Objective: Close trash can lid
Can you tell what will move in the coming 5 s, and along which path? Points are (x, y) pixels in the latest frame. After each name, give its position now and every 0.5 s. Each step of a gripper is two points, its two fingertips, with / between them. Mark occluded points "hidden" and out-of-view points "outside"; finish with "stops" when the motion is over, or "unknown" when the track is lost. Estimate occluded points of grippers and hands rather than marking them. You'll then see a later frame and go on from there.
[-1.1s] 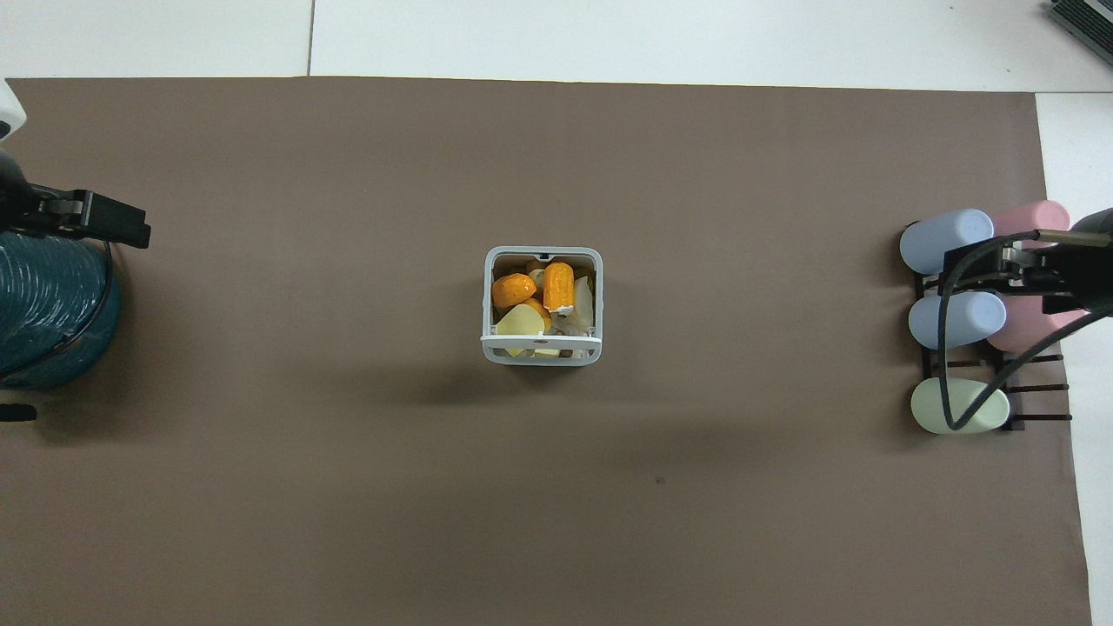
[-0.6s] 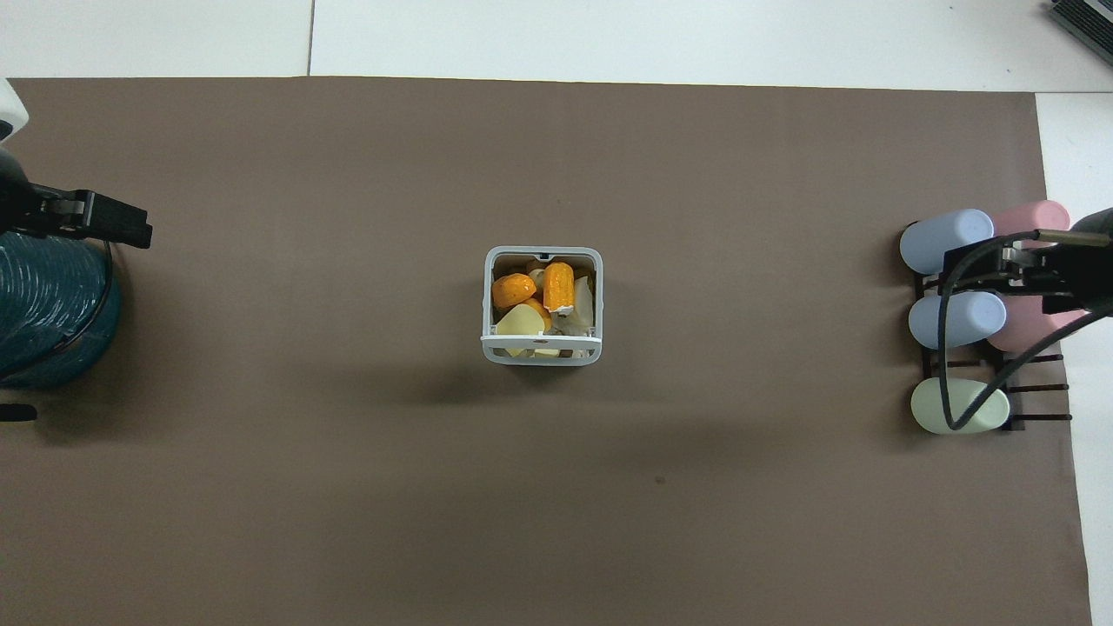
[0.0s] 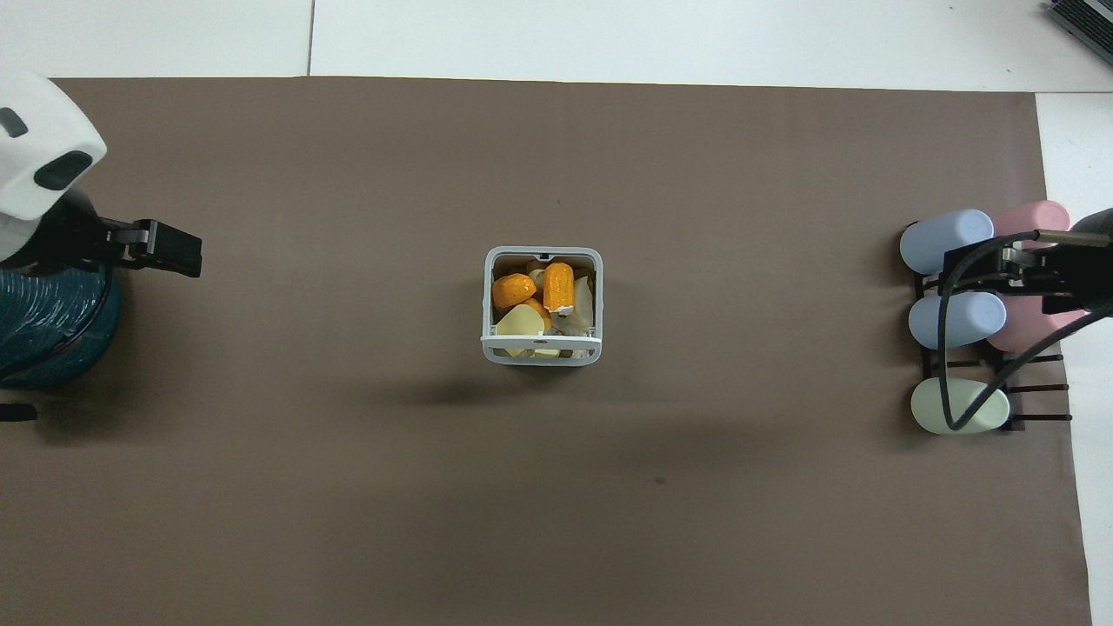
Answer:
white trash can lid: (543, 344) (543, 344) (543, 344) (543, 344) (543, 341) (543, 329) (543, 317) (543, 309) stops
robot's left gripper: (197, 267)/(102, 264) (286, 340)/(248, 337) (406, 395)/(385, 397) (474, 380)/(464, 382) (523, 345)/(514, 349) (547, 309)/(540, 314) (548, 300)/(542, 305) (547, 285)/(543, 287) stops

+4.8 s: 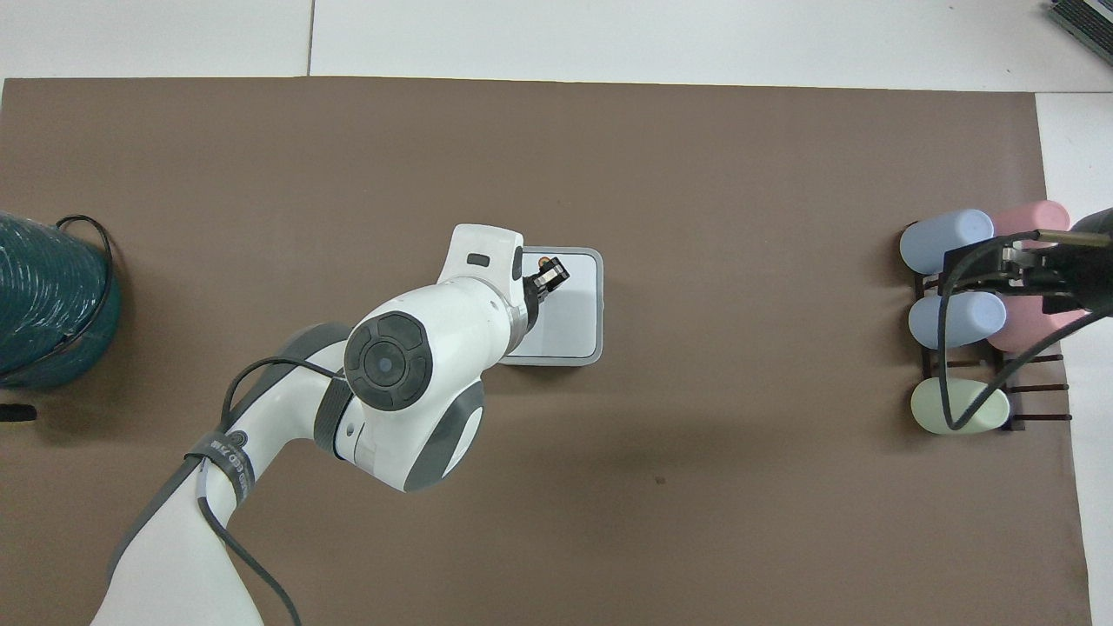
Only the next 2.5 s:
robot's left gripper: (547, 282)/(546, 283) (547, 282)/(546, 282) (507, 257)/(506, 257) (391, 240)/(390, 240) (207, 260)/(206, 260) (136, 290)/(135, 290)

